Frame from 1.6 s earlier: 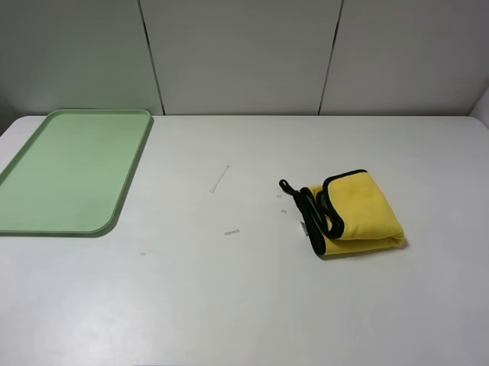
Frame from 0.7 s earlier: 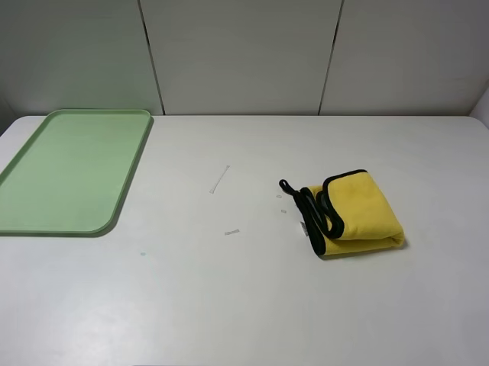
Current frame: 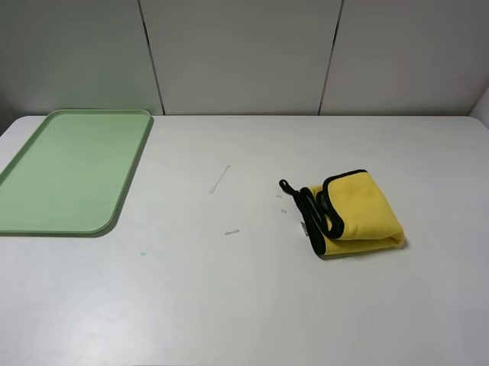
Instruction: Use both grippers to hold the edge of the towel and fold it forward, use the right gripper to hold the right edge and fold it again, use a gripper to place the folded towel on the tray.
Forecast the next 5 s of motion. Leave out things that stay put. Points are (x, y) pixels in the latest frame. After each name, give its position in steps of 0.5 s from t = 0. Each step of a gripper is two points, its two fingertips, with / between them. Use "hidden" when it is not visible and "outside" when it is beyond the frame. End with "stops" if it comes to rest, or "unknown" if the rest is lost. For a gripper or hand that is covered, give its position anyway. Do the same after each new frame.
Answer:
black robot gripper: outside outside (34, 139)/(91, 135) (167, 151)/(237, 155) (248, 181)/(319, 185) (269, 209)/(338, 206) (281, 219)/(346, 211) (290, 223)/(351, 213) (299, 228)/(357, 214) (313, 228)/(341, 221) (313, 225)/(327, 221)

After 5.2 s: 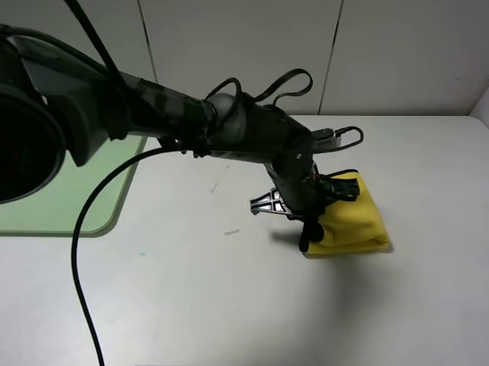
folded yellow towel with black trim: (341, 215) (275, 192) (228, 185) (178, 175) (134, 166) (93, 160) (64, 159) (58, 156) (57, 157) stops
black robot gripper: (307, 222)/(321, 218) (245, 189)/(258, 187) (197, 178)/(209, 178) (146, 169)/(158, 169) (102, 164)/(114, 163) (60, 161)/(72, 160) (30, 162)/(42, 160) (24, 159)/(37, 157) (15, 156)/(42, 152) (4, 152)/(49, 147) (0, 136)/(45, 131)

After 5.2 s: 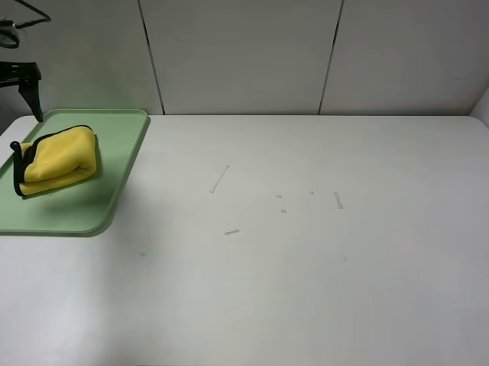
black robot gripper: (0, 126)/(41, 122) (0, 130)/(15, 121) outside outside outside outside outside outside outside outside outside

